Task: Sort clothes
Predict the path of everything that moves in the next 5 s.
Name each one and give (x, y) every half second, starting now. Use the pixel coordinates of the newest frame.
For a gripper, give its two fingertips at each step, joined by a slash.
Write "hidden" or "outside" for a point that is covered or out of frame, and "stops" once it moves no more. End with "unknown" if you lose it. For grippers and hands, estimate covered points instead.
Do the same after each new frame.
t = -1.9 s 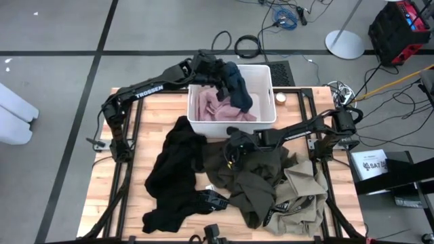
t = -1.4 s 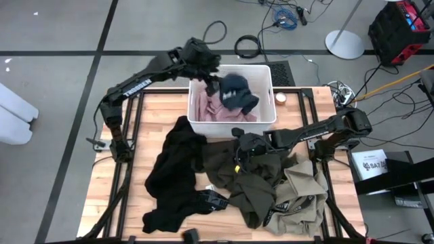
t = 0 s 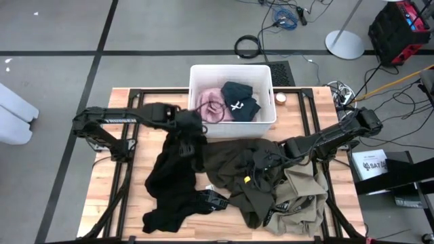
robot's left gripper: (193, 133)/(195, 142) (187, 149)/(189, 157) (156, 162)/(160, 170) (175, 149)/(177, 158) (179, 142)/(177, 151) (167, 132)/(168, 139) (175, 141)/(175, 145) (199, 159)/(199, 162) (215, 153)/(213, 157) (213, 157)/(212, 161) (213, 157)/(212, 161)
robot's right gripper: (235, 175)/(235, 169) (234, 170)/(234, 164) (234, 168)/(234, 162) (234, 167)/(234, 161) (233, 168)/(233, 162) (233, 169)/(233, 163) (236, 168)/(235, 163) (237, 174)/(236, 168) (273, 205)/(272, 199) (292, 204)/(290, 197) (298, 186)/(297, 182)

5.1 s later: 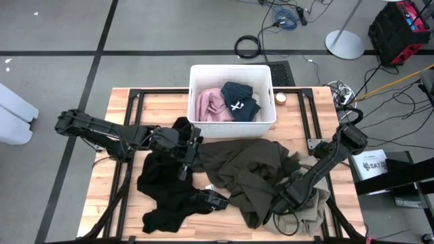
beige garment with black waistband: (298, 198) (296, 201) (267, 178) (257, 164) (263, 161) (263, 160) (233, 143) (203, 127) (206, 147) (209, 165) (207, 168)
robot's left gripper: (213, 157)/(212, 161) (213, 157)/(212, 161) (213, 158)/(212, 162) (210, 176)/(208, 180) (225, 178)/(222, 182) (226, 185)/(226, 185) (183, 143)/(183, 143) (171, 129)/(171, 129) (199, 187)/(198, 187) (207, 194)/(207, 194) (207, 212)/(207, 212)
robot's right gripper: (300, 183)/(300, 182) (273, 180)/(273, 180) (267, 130)/(267, 130) (266, 110)/(266, 109) (266, 111)/(266, 111) (266, 110)/(266, 110) (266, 83)/(266, 83) (236, 86)/(236, 86) (246, 154)/(246, 154) (222, 179)/(222, 179) (223, 207)/(221, 201)

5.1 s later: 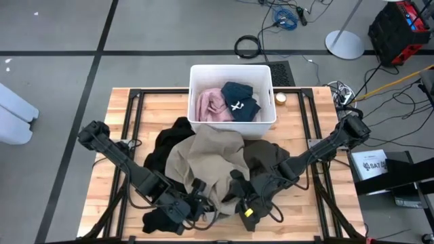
robot's left gripper: (207, 211)/(207, 212) (216, 205)/(216, 205) (219, 202)/(219, 202) (225, 188)/(225, 189) (213, 176)/(211, 183) (204, 151)/(203, 159) (205, 174)/(203, 182) (205, 167)/(204, 174) (206, 167)/(204, 174) (206, 166)/(205, 173) (209, 169)/(208, 176)
robot's right gripper: (225, 211)/(222, 201) (225, 221)/(219, 206) (214, 209)/(212, 194) (210, 198)/(210, 185) (212, 193)/(212, 192) (223, 217)/(223, 215) (216, 199)/(216, 197) (212, 182)/(212, 181) (210, 172)/(210, 170) (210, 170)/(209, 165) (209, 160)/(209, 150)

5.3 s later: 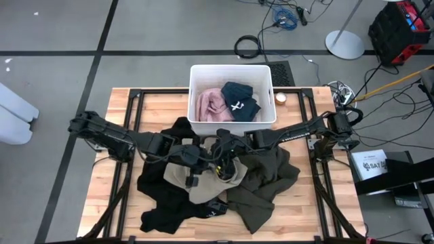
robot's left gripper: (213, 162)/(212, 168) (211, 158)/(210, 164) (206, 151)/(206, 157) (202, 147)/(203, 153) (203, 147)/(204, 158) (202, 151)/(201, 165) (201, 157)/(200, 163) (202, 160)/(202, 160) (202, 158)/(202, 159) (183, 175)/(183, 176) (184, 167)/(184, 172)
robot's right gripper: (209, 161)/(209, 151) (212, 159)/(211, 149) (224, 162)/(222, 151) (223, 184)/(220, 173) (225, 184)/(223, 173) (227, 183)/(224, 173) (228, 183)/(225, 173) (230, 185)/(227, 175) stops

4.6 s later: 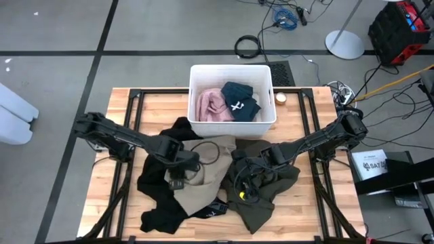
beige garment with black waistband: (201, 173) (201, 173) (201, 173) (201, 173) (200, 172) (201, 173) (202, 175) (201, 182) (201, 179) (199, 157) (191, 117)
robot's left gripper: (181, 175)/(181, 176) (183, 168)/(183, 174) (190, 163)/(188, 174) (195, 152)/(193, 162) (198, 152)/(195, 161) (196, 154)/(193, 163) (194, 160)/(194, 162) (200, 167)/(199, 167) (203, 156)/(203, 157) (199, 138)/(199, 139) (174, 84)/(174, 85)
robot's right gripper: (231, 185)/(229, 175) (232, 185)/(229, 175) (232, 185)/(229, 175) (232, 185)/(229, 175) (234, 185)/(231, 175) (234, 186)/(231, 176) (234, 186)/(230, 176) (235, 187)/(231, 177) (235, 187)/(231, 177) (241, 185)/(238, 175) (242, 185)/(240, 175)

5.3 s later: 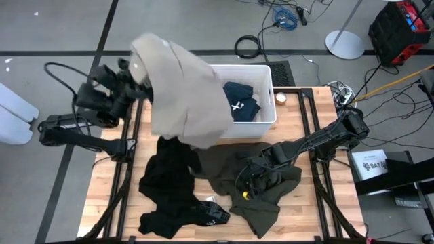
beige garment with black waistband: (186, 92) (194, 66) (245, 68) (238, 79) (228, 87) (239, 95) (239, 97) (238, 97) stops
robot's left gripper: (146, 50)/(146, 50) (170, 10)/(170, 11) (226, 20)/(226, 20) (215, 47)/(216, 48) (189, 57)/(190, 58) (220, 82)/(220, 82) (215, 98)/(215, 99) (210, 88)/(212, 94) (200, 90)/(203, 100) (198, 131)/(198, 143) (202, 181)/(199, 192)
robot's right gripper: (238, 186)/(234, 176) (235, 187)/(232, 177) (240, 187)/(237, 178) (244, 188)/(242, 179) (239, 190)/(236, 180) (238, 189)/(235, 179) (239, 189)/(236, 179) (239, 189)/(236, 179) (239, 189)/(237, 179) (235, 191)/(232, 181) (236, 201)/(233, 190)

